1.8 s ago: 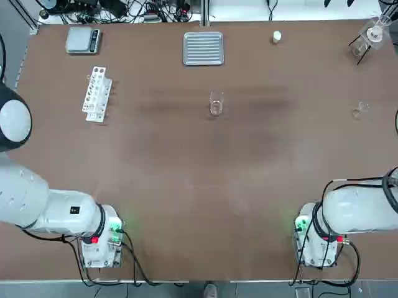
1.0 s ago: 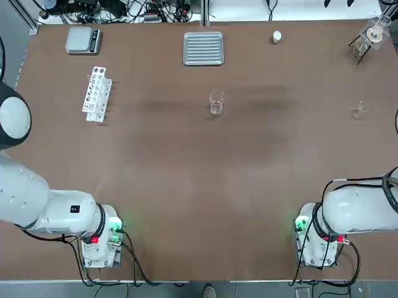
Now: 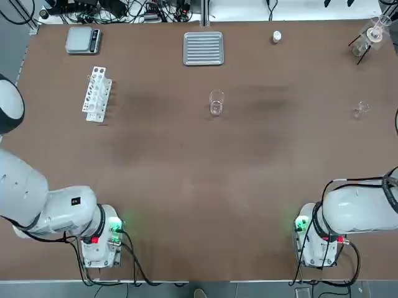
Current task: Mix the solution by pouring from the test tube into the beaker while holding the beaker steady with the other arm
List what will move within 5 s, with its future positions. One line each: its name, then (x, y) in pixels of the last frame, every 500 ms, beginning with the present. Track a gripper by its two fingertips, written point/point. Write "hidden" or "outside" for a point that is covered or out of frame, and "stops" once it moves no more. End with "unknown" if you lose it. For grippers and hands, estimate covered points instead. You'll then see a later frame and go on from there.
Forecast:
left gripper: outside outside (60, 33)/(57, 47) (75, 46)/(69, 62) (84, 61)/(78, 78) (90, 68)/(84, 86) (95, 71)/(89, 89) (99, 75)/(93, 91) (99, 78)/(94, 91) stops
right gripper: (326, 7)/(349, 6) (326, 6)/(350, 5) (327, 5)/(350, 4) (328, 4)/(351, 2) (327, 6)/(350, 5) (317, 15)/(332, 16) (301, 28)/(304, 33) (281, 40)/(280, 50) (261, 54)/(261, 68) (248, 68)/(248, 83) (240, 77)/(240, 94)

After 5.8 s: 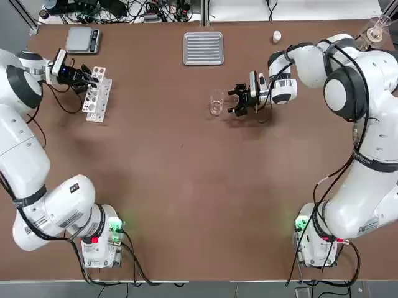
clear glass test tube: (95, 85) (95, 85) (94, 82) (92, 78) (90, 75) (92, 70) (100, 63) (114, 61) (130, 58) (146, 56) (162, 56)
left gripper: (98, 81)/(96, 86) (98, 80)/(96, 85) (96, 77)/(95, 82) (93, 72)/(92, 77) (90, 66)/(89, 71) (91, 59)/(89, 64) (100, 52)/(98, 57) (116, 47)/(113, 53) (133, 45)/(130, 50) (150, 44)/(147, 49) (169, 44)/(166, 49)
right gripper: (228, 92)/(228, 110) (227, 94)/(226, 112) (224, 94)/(223, 113) (222, 95)/(221, 114) (219, 96)/(218, 115) (217, 98)/(216, 115) (215, 99)/(213, 114) stops

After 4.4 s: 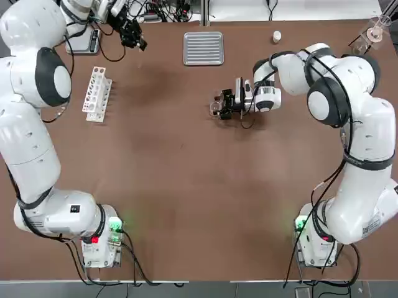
clear glass test tube: (142, 57) (159, 55) (173, 60) (185, 68) (190, 77) (193, 83) (195, 86) (197, 88) (200, 89) (204, 89) (206, 89)
left gripper: (146, 45)/(143, 50) (165, 43)/(162, 49) (182, 51)/(179, 55) (195, 63)/(192, 66) (201, 76)/(198, 78) (205, 83)/(202, 85) (206, 86)/(204, 89) (209, 87)/(206, 91) (210, 90)/(208, 94) (212, 92)/(209, 96) (212, 92)/(209, 97)

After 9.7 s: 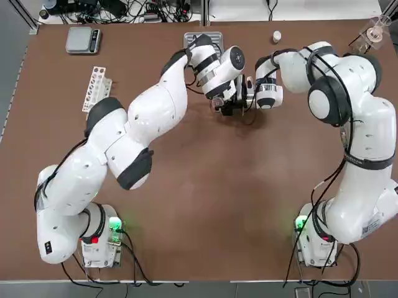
clear glass test tube: (213, 91) (207, 78) (201, 65) (174, 35) (150, 23) (124, 24) (105, 44) (89, 62) (88, 69) (90, 73) (91, 72)
left gripper: (215, 96)/(211, 99) (212, 83)/(209, 87) (210, 70)/(206, 74) (187, 35)/(184, 38) (160, 19)/(157, 23) (128, 14)/(125, 20) (103, 29)/(100, 35) (82, 45)/(79, 51) (83, 56)/(81, 61) (87, 62)/(85, 68) (90, 62)/(87, 68)

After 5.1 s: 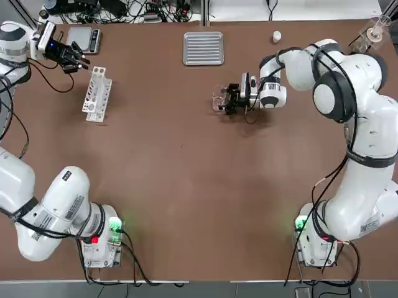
clear glass test tube: (91, 72) (91, 74) (91, 75) (91, 76) (93, 80) (95, 84) stops
left gripper: (90, 62)/(88, 68) (90, 65)/(88, 71) (90, 68)/(88, 73) (91, 70)/(88, 75) (92, 74)/(90, 79) (95, 79)/(93, 84) (96, 81)/(94, 87) (97, 81)/(95, 87) (98, 82)/(96, 88) (98, 78)/(95, 88) (95, 69)/(88, 89)
right gripper: (221, 91)/(219, 107) (223, 89)/(220, 106) (224, 88)/(222, 105) (227, 87)/(224, 104) (229, 86)/(226, 103) (231, 85)/(229, 102) (240, 76)/(239, 94) (256, 65)/(255, 81) (266, 49)/(264, 64) (274, 29)/(271, 42) (274, 22)/(271, 29)

